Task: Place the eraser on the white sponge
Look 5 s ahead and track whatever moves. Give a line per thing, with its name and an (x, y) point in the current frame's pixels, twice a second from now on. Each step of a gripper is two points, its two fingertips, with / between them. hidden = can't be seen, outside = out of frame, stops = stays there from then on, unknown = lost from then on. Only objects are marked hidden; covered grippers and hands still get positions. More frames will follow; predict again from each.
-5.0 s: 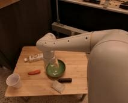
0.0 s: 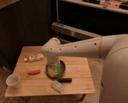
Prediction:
robot's right gripper: (51, 76)/(57, 65) (52, 77)/(56, 66) (52, 78)/(56, 66) (53, 79)/(55, 67) (54, 80)/(55, 68) (55, 81)/(55, 69) (56, 81)/(56, 72) (59, 87)/(58, 72) (61, 89)/(61, 71) (60, 90)/(61, 71) (60, 90)/(62, 71)

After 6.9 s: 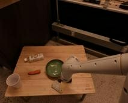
black eraser: (65, 80) (65, 80) (65, 80) (65, 80) (65, 80) (65, 80) (65, 80) (65, 80) (64, 79) (64, 78) (63, 78)
robot's right gripper: (60, 90)/(63, 73) (60, 90)/(63, 73) (63, 89)/(65, 73) (65, 90)/(65, 72) (67, 91)/(67, 73) (67, 89)/(68, 71) (67, 87)/(68, 71) (66, 85)/(67, 74) (66, 81)/(67, 77) (66, 78)/(66, 74) (65, 77)/(65, 73)

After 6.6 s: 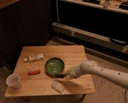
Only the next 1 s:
black eraser: (62, 75) (62, 77) (61, 80)
robot's right gripper: (63, 77)/(64, 73) (63, 79)/(64, 75) (62, 81)/(63, 77)

